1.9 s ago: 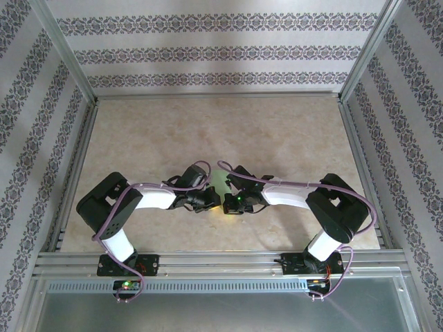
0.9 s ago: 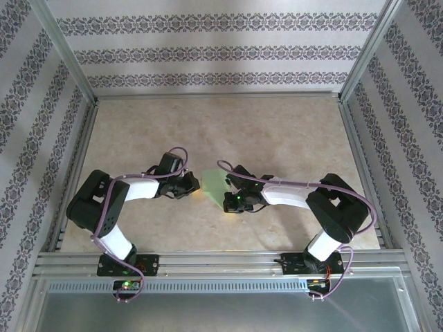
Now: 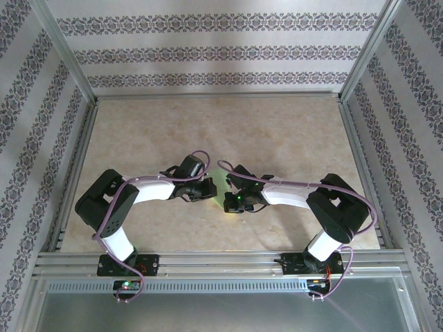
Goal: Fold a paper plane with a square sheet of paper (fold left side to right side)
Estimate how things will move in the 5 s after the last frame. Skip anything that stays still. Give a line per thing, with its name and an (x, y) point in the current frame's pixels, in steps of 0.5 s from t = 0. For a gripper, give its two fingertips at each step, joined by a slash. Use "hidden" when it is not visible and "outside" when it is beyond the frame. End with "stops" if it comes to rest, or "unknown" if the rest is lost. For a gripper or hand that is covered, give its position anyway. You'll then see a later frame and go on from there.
robot's left gripper: (216, 194)/(217, 194) (214, 196)/(214, 196) (214, 195)/(214, 195) (214, 195)/(214, 195) (215, 195)/(215, 195) (215, 195)/(216, 194) (208, 178)/(217, 176) (194, 177)/(203, 173) (197, 180)/(206, 175) (204, 176)/(211, 171) (209, 175)/(211, 173)
robot's right gripper: (227, 210)/(228, 210) (229, 209)/(229, 209) (223, 202)/(224, 203) (220, 204)/(220, 204) (221, 206)/(222, 206) (235, 210)/(236, 210) (231, 189)/(240, 189) (225, 190)/(228, 189) (227, 184)/(228, 184) (229, 187)/(229, 187) (231, 184)/(232, 184)

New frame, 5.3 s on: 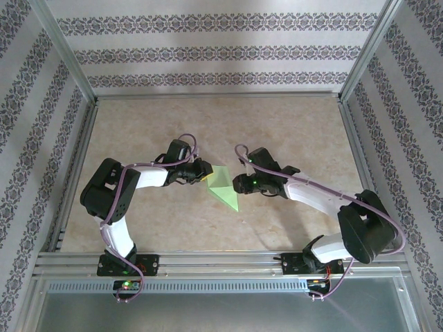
robot's left gripper: (211, 174)/(214, 172) (214, 169)/(216, 167) (215, 167)/(217, 166) (214, 167)/(217, 165) (208, 164)/(213, 161) (186, 167)/(192, 163) (199, 191)/(206, 188) (212, 191)/(220, 188) (219, 188)/(227, 185) stops
robot's right gripper: (235, 186)/(242, 184) (225, 204)/(234, 200) (225, 201)/(233, 196) (227, 200)/(232, 196) (230, 199)/(231, 198) (231, 201)/(232, 200) stops

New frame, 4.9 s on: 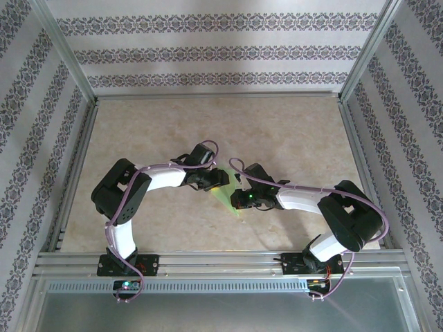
robot's left gripper: (220, 186)/(228, 183) (219, 186)/(227, 183) (219, 186)/(227, 183) (219, 186)/(227, 183) (219, 186)/(227, 183) (219, 186)/(227, 183) (219, 186)/(227, 183) (219, 186)/(227, 183) (213, 178)/(223, 175) (223, 180)/(225, 179) (226, 184)/(228, 184)
robot's right gripper: (232, 202)/(232, 202) (229, 202)/(232, 202) (232, 187)/(239, 188) (231, 193)/(234, 193) stops

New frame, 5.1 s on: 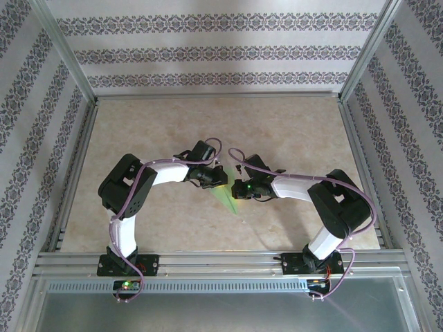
robot's right gripper: (233, 194)/(234, 194) (233, 194)/(234, 194) (235, 188)/(239, 188) (230, 198)/(231, 198) (228, 204)/(228, 204) (228, 208)/(228, 208) (228, 209)/(228, 209) (228, 209)/(228, 209) (228, 210)/(228, 210) (232, 217)/(232, 217) (232, 201)/(232, 201)

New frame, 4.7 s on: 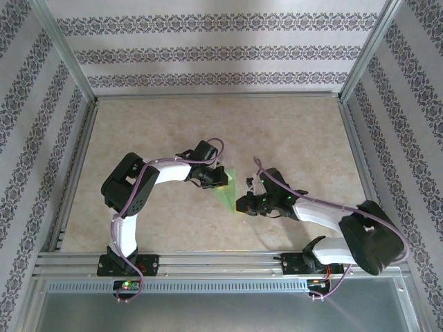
robot's left gripper: (225, 185)/(227, 185) (225, 185)/(227, 185) (225, 185)/(227, 185) (224, 182)/(227, 182) (216, 166)/(218, 166) (209, 158)/(211, 157) (225, 179)/(227, 179) stops
robot's right gripper: (234, 209)/(234, 209) (228, 198)/(228, 198) (231, 201)/(232, 201) (230, 200)/(230, 200) (230, 200)/(230, 200) (234, 200)/(234, 200) (236, 200)/(236, 201) (237, 201)/(237, 201) (231, 189)/(231, 189) (229, 192)/(229, 192) (229, 193)/(229, 193)

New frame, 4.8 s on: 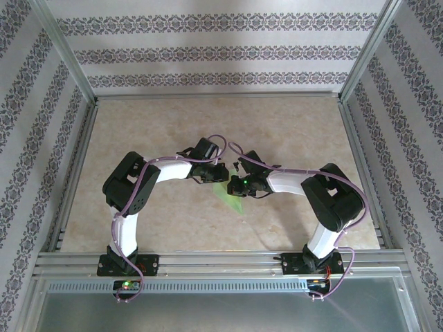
robot's left gripper: (225, 179)/(227, 178) (225, 179)/(227, 179) (225, 179)/(227, 179) (225, 179)/(227, 179) (225, 179)/(227, 179) (225, 179)/(226, 179) (225, 178)/(226, 178) (225, 178)/(226, 178) (225, 179)/(226, 179) (222, 174)/(228, 173) (198, 167)/(206, 165)
robot's right gripper: (229, 192)/(229, 192) (232, 196)/(232, 196) (232, 199)/(232, 199) (233, 201)/(234, 201) (236, 205)/(236, 205) (243, 214)/(243, 214) (230, 193)/(231, 193) (228, 192)/(228, 192) (237, 207)/(238, 207) (244, 199)/(250, 201) (233, 184)/(240, 185)

